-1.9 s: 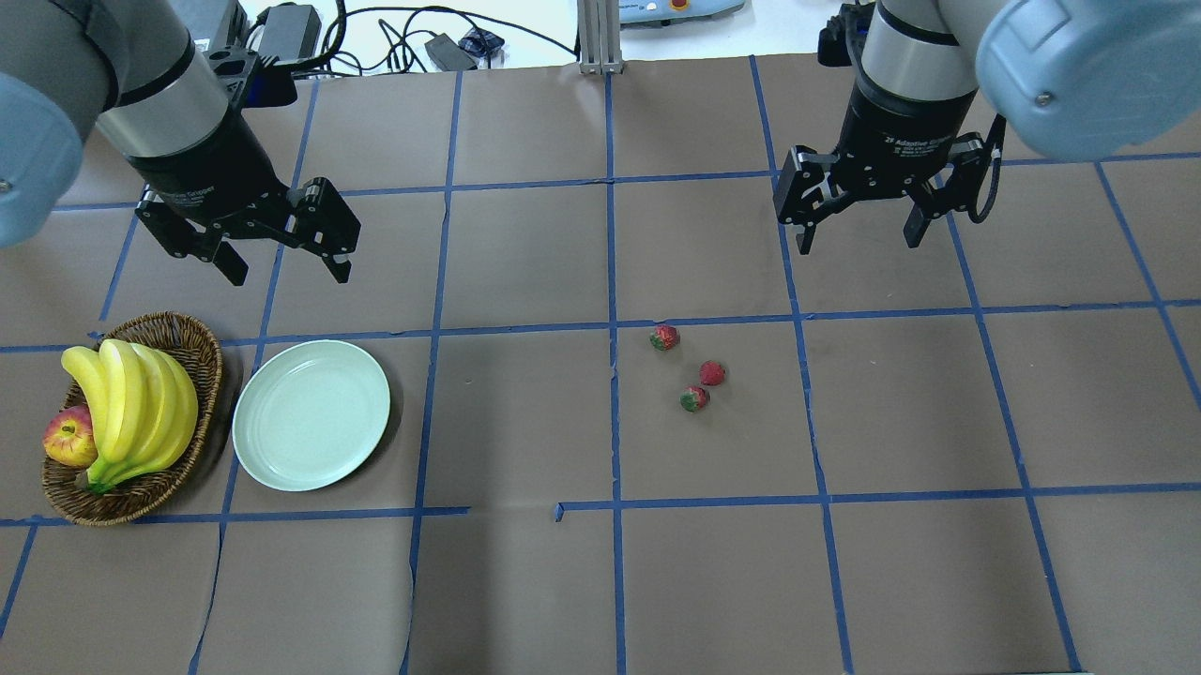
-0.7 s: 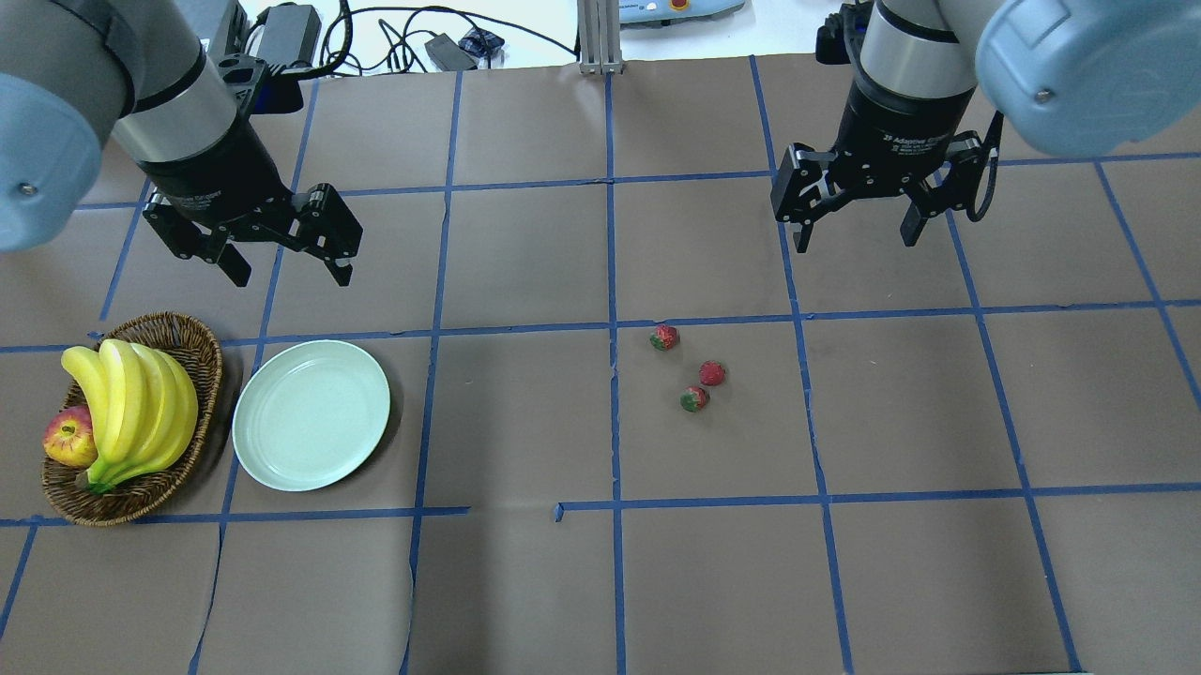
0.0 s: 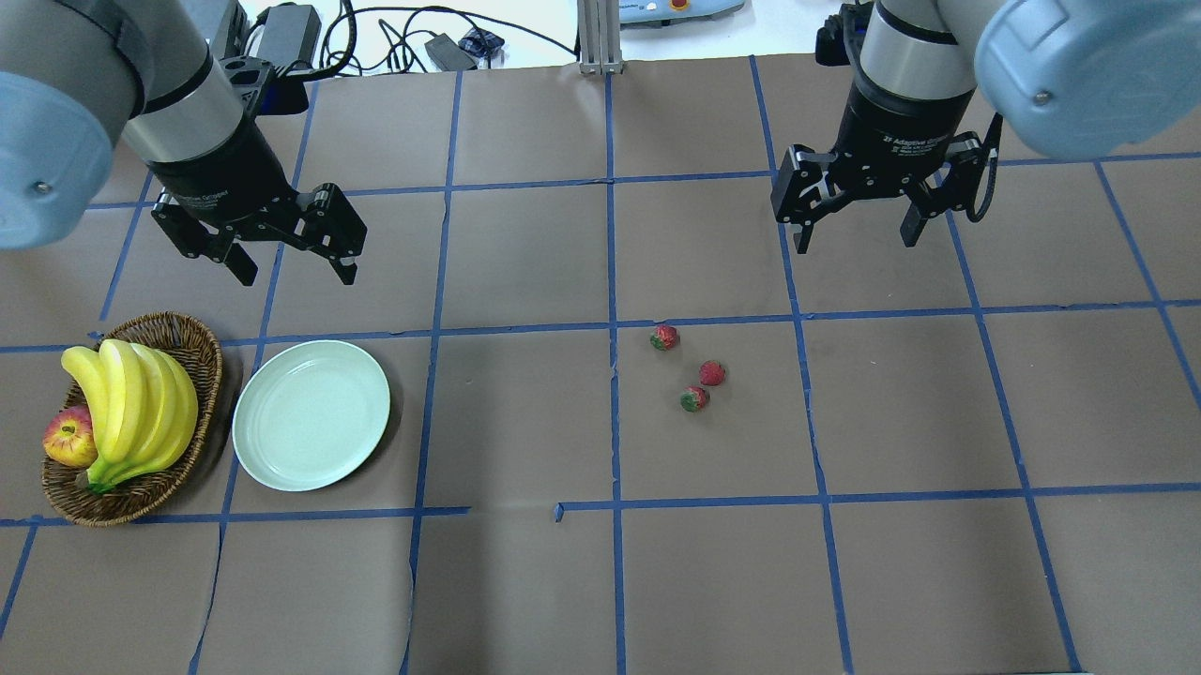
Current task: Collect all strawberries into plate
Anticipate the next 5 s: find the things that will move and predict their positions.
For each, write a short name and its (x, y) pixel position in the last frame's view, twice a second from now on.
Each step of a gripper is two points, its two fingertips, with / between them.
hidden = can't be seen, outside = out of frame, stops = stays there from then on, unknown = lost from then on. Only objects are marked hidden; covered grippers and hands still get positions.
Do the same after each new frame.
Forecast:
robot's left gripper: (258, 279)/(349, 278) (259, 281)/(350, 279) (259, 281)/(350, 279) (261, 284)/(351, 283) (274, 293)/(361, 292) stops
robot's right gripper: (804, 245)/(902, 239) (803, 251)/(899, 239) (792, 242)/(887, 231) (766, 238)/(856, 229) (691, 250)/(772, 248) (664, 276)/(737, 282) (643, 304)/(711, 310) (643, 324)/(709, 329) (646, 339)/(703, 344) (657, 345)/(687, 346) (656, 321)/(680, 322)

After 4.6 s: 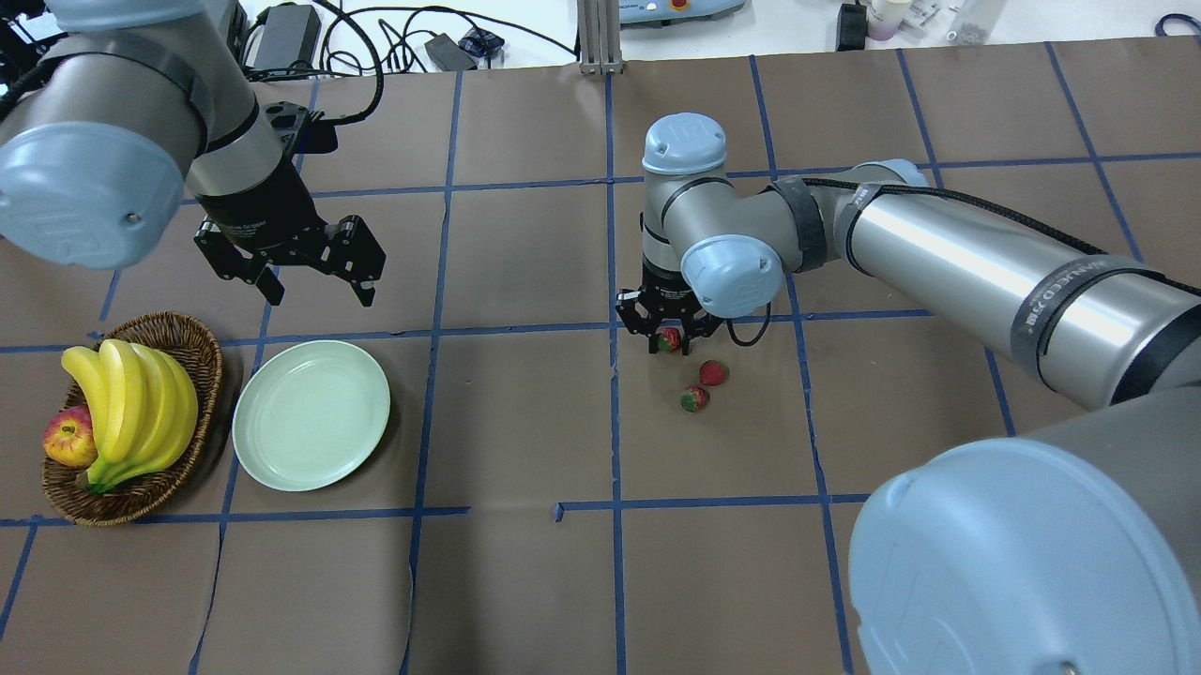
red strawberry: (668, 339) (637, 333) (606, 328) (578, 362) (569, 379) stops
robot's left gripper: (284, 299)/(367, 299) (280, 294)/(363, 296) (247, 286)/(330, 290) (243, 288)/(326, 291) (246, 293)/(328, 296) (246, 293)/(329, 296) stops
robot's right gripper: (660, 344)/(683, 345) (651, 314)/(676, 315) (600, 337)/(625, 336) (568, 374)/(592, 372) (552, 386)/(589, 383) (553, 358)/(622, 348) (638, 315)/(709, 304) (671, 335)/(743, 335) (686, 375)/(756, 379) (692, 376)/(754, 381) (713, 376)/(736, 379)

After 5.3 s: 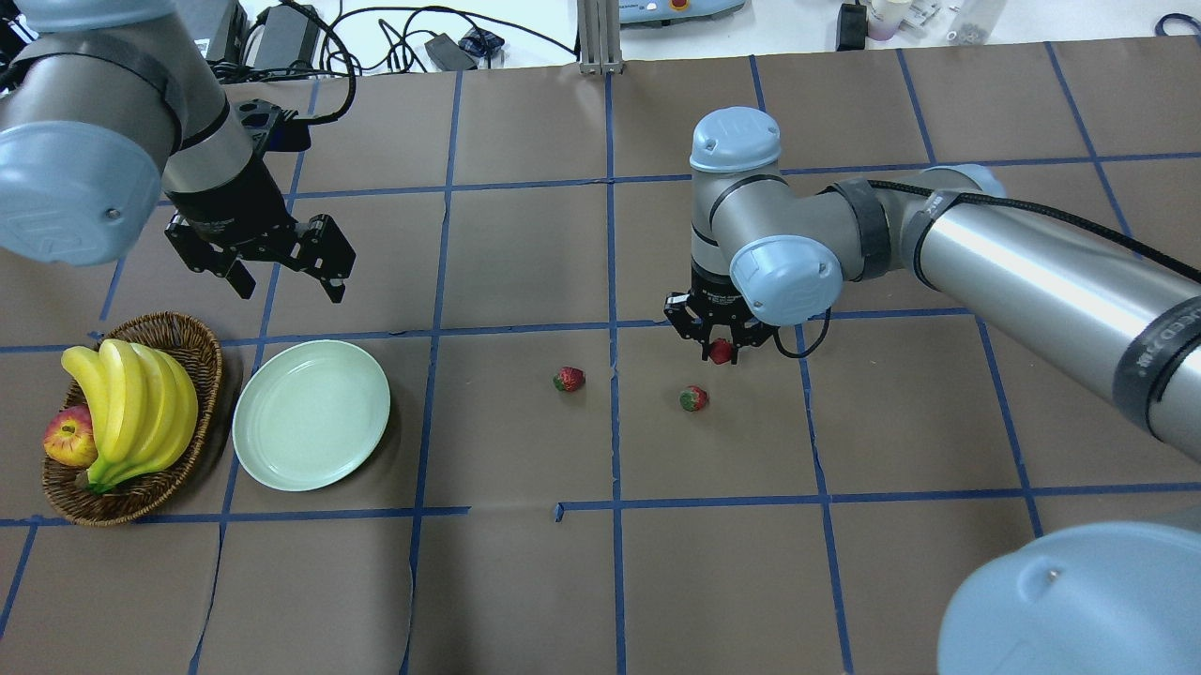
red strawberry: (721, 351) (655, 331) (589, 312) (543, 330) (527, 349) (525, 366) (525, 383) stops
robot's left gripper: (255, 293)/(338, 296) (255, 293)/(338, 296) (255, 293)/(337, 296) (256, 295)/(339, 298) (259, 303)/(341, 306) (268, 331)/(349, 334) (267, 329)/(348, 332) (267, 320)/(347, 323) (271, 322)/(350, 326) stops
robot's right gripper: (711, 354)/(735, 357) (672, 286)/(697, 289) (580, 303)/(605, 304) (527, 335)/(551, 336) (516, 356)/(540, 356) (515, 369)/(542, 369) (495, 358)/(562, 355) (555, 324)/(627, 315) (651, 336)/(722, 325) (678, 382)/(747, 369) (666, 397)/(734, 386)

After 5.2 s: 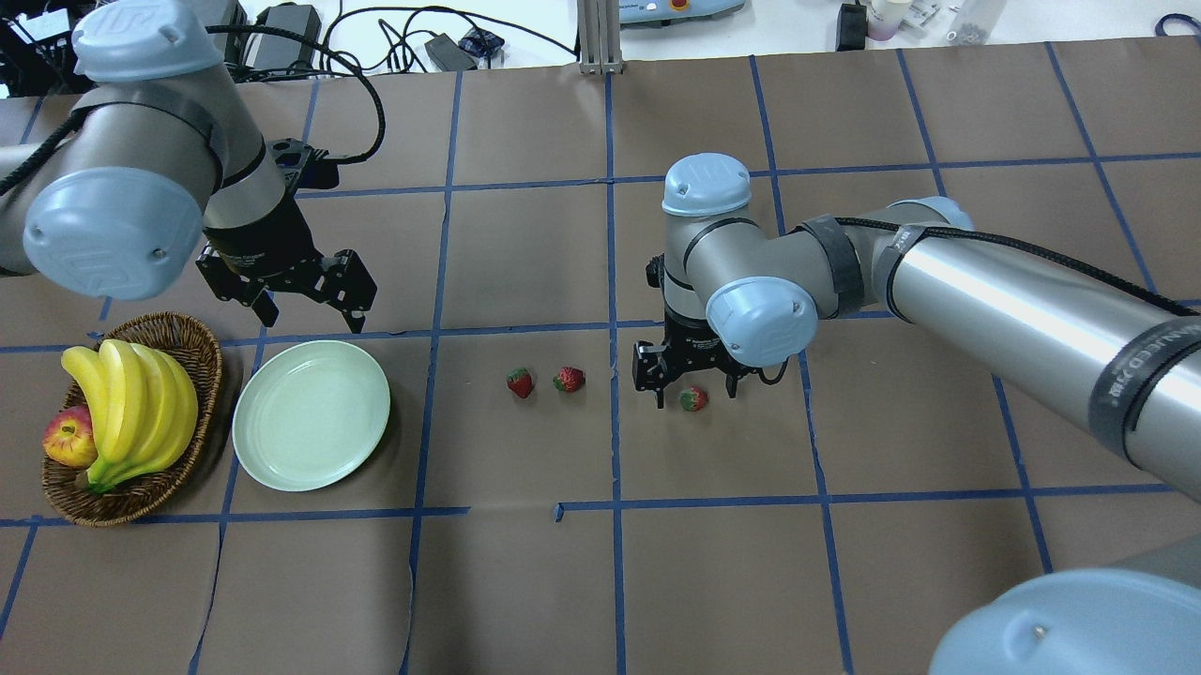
red strawberry: (694, 398) (694, 398) (694, 388) (664, 361) (606, 323) (564, 343) (551, 353) (544, 356) (548, 344) (552, 333) (555, 324)
robot's left gripper: (278, 322)/(357, 327) (278, 322)/(358, 327) (277, 320)/(357, 326) (278, 320)/(357, 326) (279, 321)/(358, 326) (281, 324)/(360, 328) (281, 325)/(360, 329) (281, 326)/(360, 330) (280, 323)/(359, 327) (264, 302)/(347, 308) (262, 284)/(345, 289)
robot's right gripper: (666, 400)/(731, 390) (675, 407)/(723, 399) (685, 399)/(709, 395) (663, 332)/(687, 328) (597, 331)/(621, 328) (556, 352)/(579, 348) (541, 364)/(563, 361) (530, 367)/(562, 362) (515, 352)/(577, 338) (536, 312)/(606, 296) (627, 261)/(706, 246)

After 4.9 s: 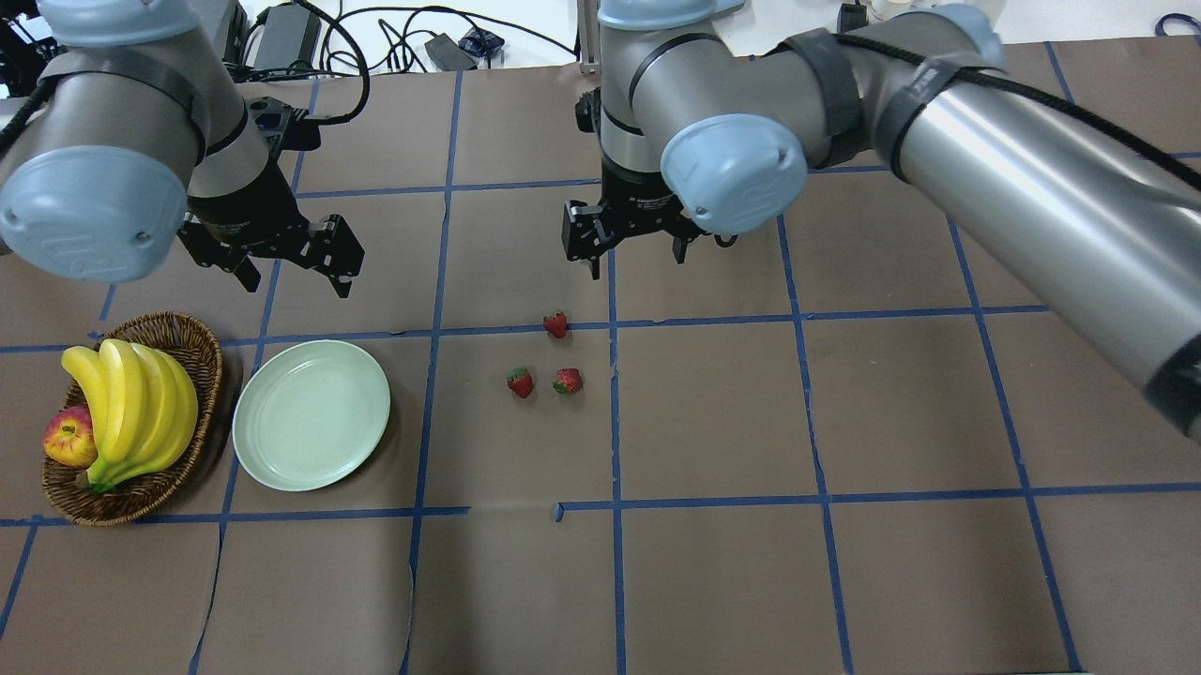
red strawberry: (522, 383) (522, 383) (522, 383) (522, 383) (522, 383) (522, 383) (522, 383) (515, 378) (444, 355) (311, 368) (283, 393)
robot's left gripper: (260, 287)/(344, 291) (281, 278)/(364, 279) (355, 288)/(433, 284) (431, 314)/(503, 306) (468, 347)/(535, 337) (484, 373)/(545, 363) (499, 384)/(539, 378) (505, 382)/(528, 379) (439, 354)/(464, 354) (294, 361)/(319, 365) (270, 398)/(294, 402)
robot's right gripper: (597, 273)/(674, 259) (711, 238)/(796, 221) (787, 226)/(879, 207) (825, 220)/(921, 203) (840, 224)/(935, 209) stops

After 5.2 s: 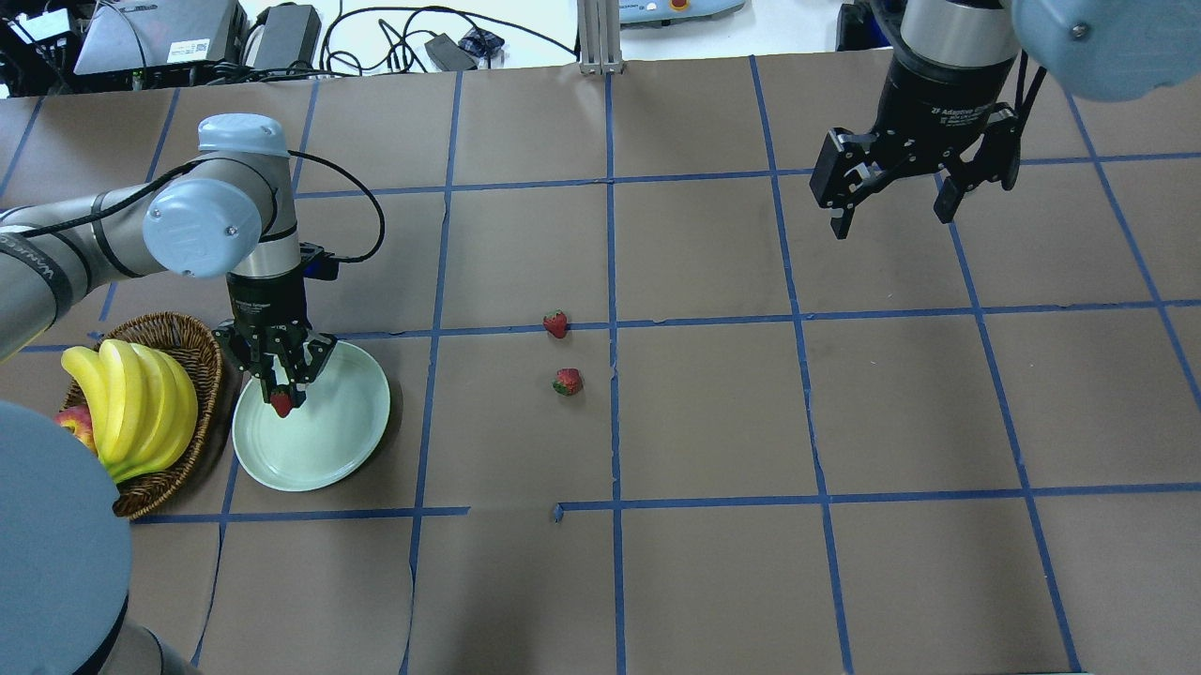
red strawberry: (282, 401) (302, 369) stops
red strawberry: (555, 324) (555, 324) (555, 324) (555, 324) (555, 324) (555, 324) (547, 323) (527, 318) (480, 323) (367, 367) (325, 405)
robot's left gripper: (274, 400)/(297, 404) (259, 379)/(316, 388) (313, 320)/(382, 323) (417, 291)/(482, 278) (492, 299)/(552, 277) (527, 322)/(583, 300) (540, 334)/(578, 320) (537, 327)/(558, 320) (472, 330)/(495, 328) (352, 369)/(376, 373) (307, 406)/(333, 412)

